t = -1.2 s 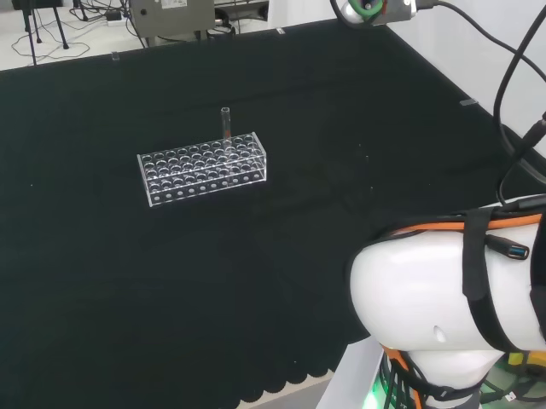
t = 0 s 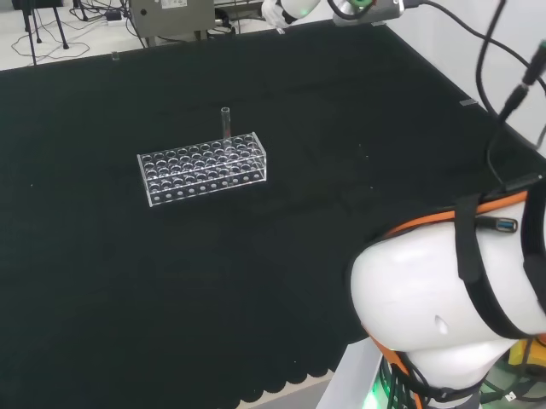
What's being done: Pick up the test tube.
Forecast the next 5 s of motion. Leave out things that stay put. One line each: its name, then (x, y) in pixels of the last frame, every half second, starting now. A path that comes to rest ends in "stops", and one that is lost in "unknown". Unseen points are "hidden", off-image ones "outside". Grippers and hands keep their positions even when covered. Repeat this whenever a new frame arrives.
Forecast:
robot's hand: outside outside (246, 13) (235, 35) (226, 51) (217, 71) (219, 88) (223, 107) (222, 119) (225, 122) (220, 122)

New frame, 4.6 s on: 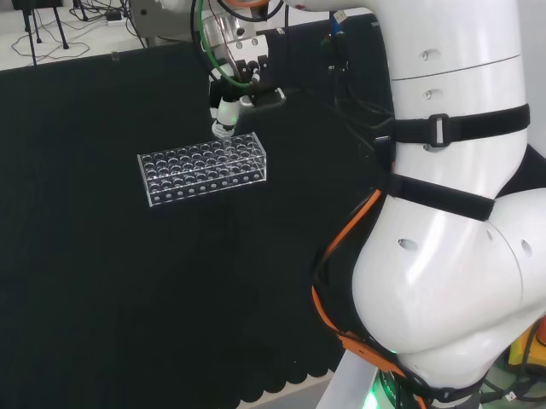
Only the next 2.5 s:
clear test tube: (227, 135) (227, 135) (226, 135) (225, 132) (224, 129) (225, 119)
robot's hand: (225, 123) (220, 122) (227, 117) (225, 114) (224, 108) (228, 96)

